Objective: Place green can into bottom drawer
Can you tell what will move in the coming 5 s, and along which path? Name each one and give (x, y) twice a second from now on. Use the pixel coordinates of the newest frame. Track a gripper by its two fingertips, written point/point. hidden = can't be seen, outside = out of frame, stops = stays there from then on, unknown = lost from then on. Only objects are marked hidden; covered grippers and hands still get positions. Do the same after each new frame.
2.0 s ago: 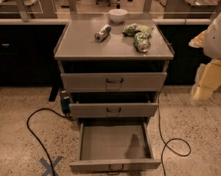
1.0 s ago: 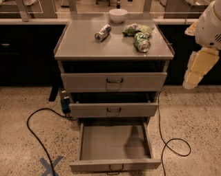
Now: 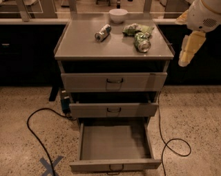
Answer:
robot gripper: (176, 22)/(182, 65) (170, 21)/(181, 61) (171, 17)/(181, 59) (170, 12)/(178, 54) (169, 5)/(178, 48) (162, 6)/(178, 49) (155, 9)/(175, 50) (151, 8)/(170, 48) (152, 11)/(171, 50) (154, 15)/(173, 52) (153, 16)/(173, 52)

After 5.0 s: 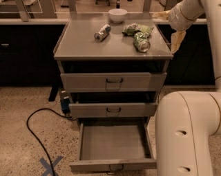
robot gripper: (153, 16)/(173, 52) (149, 17)/(171, 51) (145, 19)/(170, 51) (143, 20)/(168, 50) (143, 20)/(167, 50) (140, 23)/(163, 53) (136, 25)/(161, 52) (134, 25)/(160, 51) (132, 26)/(159, 49) (130, 26)/(158, 51) (128, 28)/(156, 53)

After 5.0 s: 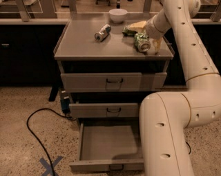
green can: (142, 42) (142, 42) (142, 42) (142, 43) (142, 43) (142, 43) (144, 44) (145, 44) (144, 42) (142, 40) (141, 37)
robot gripper: (128, 28)/(156, 53) (127, 25)/(156, 46) (126, 23)/(156, 40) (126, 28)/(158, 44) (127, 34)/(159, 48) (128, 40)/(160, 51) (134, 47)/(160, 51) (135, 46)/(159, 50) (135, 43)/(156, 48) (133, 39)/(151, 45) (132, 35)/(146, 42)

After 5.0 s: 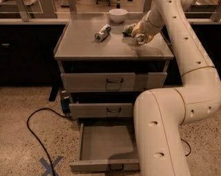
green can: (141, 37) (139, 37) (137, 42) (131, 27) (129, 6) hidden hidden hidden hidden (125, 14) (124, 45)
robot gripper: (132, 35)/(146, 42) (129, 34)/(144, 42) (127, 39)/(142, 47) (121, 24)/(137, 33) (119, 1)/(135, 12) outside outside outside outside (115, 9)/(129, 24) (113, 36)/(128, 56)

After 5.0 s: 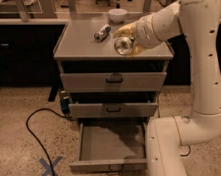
green can: (124, 45) (121, 43) (121, 45) (124, 65) (127, 88) (127, 93) (126, 98) (127, 112) (126, 129) (127, 133) (126, 134)
robot gripper: (113, 36)/(128, 56) (110, 33)/(124, 54) (110, 34)/(124, 56) (116, 55)/(126, 74) (119, 79)/(128, 97) (119, 84)/(127, 102) (119, 89)/(126, 107) (120, 103)/(127, 121) (121, 121)/(126, 138) (122, 126)/(126, 143) (121, 128)/(125, 144)

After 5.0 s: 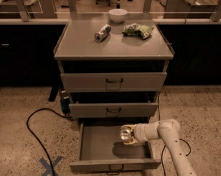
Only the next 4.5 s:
green can: (126, 134) (127, 138) (128, 141) (126, 136) (125, 131) (125, 133) (124, 136) (123, 136) stops
robot gripper: (121, 128)/(125, 144) (123, 132)/(125, 147) (124, 134)/(126, 150) (122, 130)/(124, 144) (122, 125)/(123, 139) (122, 127)/(123, 140) (121, 131)/(122, 143) (120, 130)/(121, 142) stops

